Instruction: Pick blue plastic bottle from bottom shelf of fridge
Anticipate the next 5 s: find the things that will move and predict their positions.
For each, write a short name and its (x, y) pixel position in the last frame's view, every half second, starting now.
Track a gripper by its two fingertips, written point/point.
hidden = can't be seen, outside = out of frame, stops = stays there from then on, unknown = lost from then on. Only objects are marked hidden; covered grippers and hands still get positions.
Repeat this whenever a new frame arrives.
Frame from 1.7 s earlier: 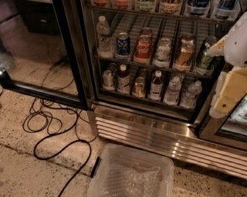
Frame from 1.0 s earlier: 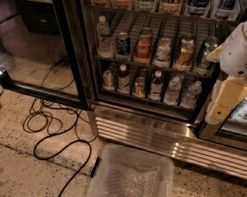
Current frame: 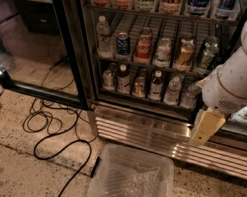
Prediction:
robot gripper with yellow fingers: (195, 144)/(196, 84) (177, 160)/(184, 105) (159, 176)/(172, 127) (145, 186)/(163, 142) (140, 185)/(162, 144) (136, 182)/(162, 148) (136, 175)/(169, 148) (136, 170)/(174, 145) (130, 168)/(174, 144) (127, 165)/(173, 146) (130, 164)/(172, 149)

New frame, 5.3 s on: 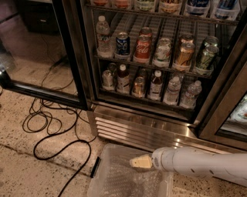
robot gripper with yellow fingers: (130, 163)/(173, 149) (125, 155)/(163, 145) (123, 148)/(159, 139) (123, 139)/(159, 132) (123, 137)/(159, 131) (126, 125)/(160, 124) (129, 116)/(162, 120) (129, 112)/(162, 116) (129, 109)/(162, 113) (134, 102)/(163, 108) (137, 98)/(162, 103)

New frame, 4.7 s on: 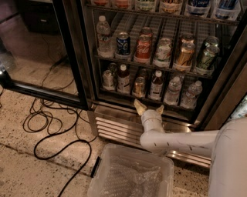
robot gripper with yellow fingers: (136, 100)/(163, 105) (138, 97)/(161, 101) (139, 95)/(160, 99) (139, 94)/(159, 97) (140, 93)/(159, 96) (142, 93)/(160, 95) (145, 88)/(162, 91) (147, 85)/(163, 87) stops

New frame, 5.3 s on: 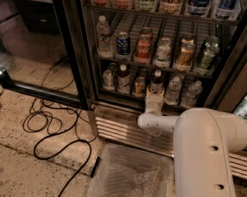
plastic tea bottle with white cap: (156, 85) (158, 86) (158, 87) (158, 87) (158, 87) (159, 87) (160, 87) (160, 88) (161, 90) stops
robot gripper with yellow fingers: (149, 85)/(163, 87) (150, 86)/(165, 89) (151, 86)/(165, 89) (151, 86)/(165, 89) (151, 86)/(166, 89) (151, 86)/(166, 89) (151, 85)/(166, 89) (152, 86)/(167, 90) (152, 86)/(168, 91) stops

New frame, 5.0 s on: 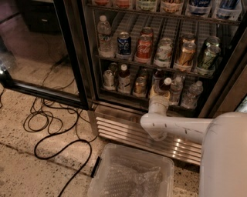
plastic tea bottle with white cap: (162, 92) (163, 93) (164, 95) (164, 98) (164, 99) (164, 101) (164, 102) (165, 107) (164, 111) (163, 115) (162, 116)
plastic tea bottle with white cap: (157, 82) (156, 83) (156, 84) (156, 85) stops
robot gripper with yellow fingers: (153, 87)/(169, 92) (153, 88)/(169, 93) (155, 90)/(170, 95) (154, 95)/(169, 101) (154, 98)/(169, 104) (154, 99)/(169, 105) (154, 101)/(169, 107) (155, 106)/(169, 112) (153, 110)/(168, 117) (152, 114)/(167, 121) (151, 116)/(166, 123)

